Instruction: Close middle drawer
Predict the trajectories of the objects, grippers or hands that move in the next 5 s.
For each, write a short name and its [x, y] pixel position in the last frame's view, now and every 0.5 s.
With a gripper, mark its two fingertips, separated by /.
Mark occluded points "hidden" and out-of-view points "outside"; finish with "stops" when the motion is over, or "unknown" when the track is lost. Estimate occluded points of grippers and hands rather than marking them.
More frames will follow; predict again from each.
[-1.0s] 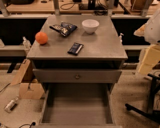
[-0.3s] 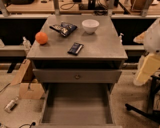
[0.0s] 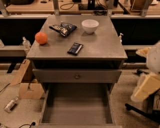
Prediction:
gray middle drawer: [78, 109] [78, 109] [78, 109] [78, 109] [78, 109] [78, 109] [78, 109] [78, 109] [78, 109] [78, 107] [77, 104]
robot gripper: [136, 52]/[135, 99] [135, 73]/[129, 118] [133, 90]/[127, 127] [127, 104]/[122, 127] [119, 120]/[116, 127] outside outside outside outside outside outside

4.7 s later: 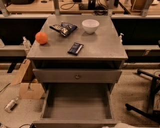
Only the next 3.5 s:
gray middle drawer: [78, 106] [77, 103] [77, 100] [77, 96] [77, 92] [77, 90] [77, 89] [78, 88]
robot gripper: outside outside [90, 122]/[90, 126] [89, 117]/[89, 120] [89, 112]/[88, 115] [89, 108]/[89, 111] [90, 104]/[89, 107] [90, 102]/[90, 104]

